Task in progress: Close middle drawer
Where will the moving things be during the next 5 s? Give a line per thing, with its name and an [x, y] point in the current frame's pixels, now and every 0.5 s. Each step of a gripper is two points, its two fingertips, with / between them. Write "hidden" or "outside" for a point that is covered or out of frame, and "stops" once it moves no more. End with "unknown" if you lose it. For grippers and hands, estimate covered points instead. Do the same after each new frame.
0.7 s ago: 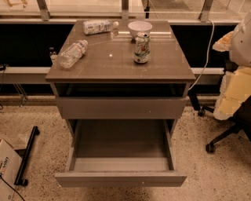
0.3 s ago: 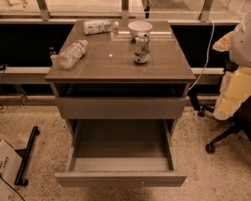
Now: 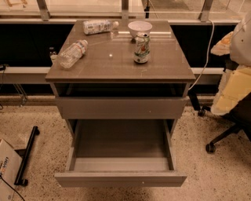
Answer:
robot gripper with yellow fingers: [212, 51]/[215, 112] [207, 81]/[208, 106] [202, 101]/[203, 111] [199, 115]/[199, 122] [195, 124]/[195, 129] [188, 141]/[188, 147] [181, 153]/[181, 159] [174, 164]/[175, 169] [172, 171]/[172, 176] [171, 175]/[171, 180] [167, 177]/[167, 182]

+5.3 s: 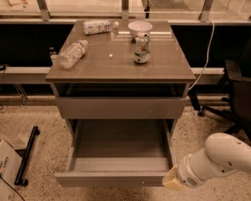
gray drawer: [121, 154] [121, 154] [121, 154] [121, 152] [121, 149] [121, 147] [121, 142] [122, 137] [122, 136] [122, 132] [122, 131]
robot gripper with yellow fingers: [164, 179]/[164, 184] [157, 176]/[157, 180] [155, 177]/[155, 181] [154, 177]/[154, 180] [153, 175]/[153, 178] [150, 171]/[150, 174] [147, 165]/[147, 168] [145, 160]/[145, 163] [142, 152]/[142, 155] [142, 147]/[142, 150] [143, 144]/[140, 149]

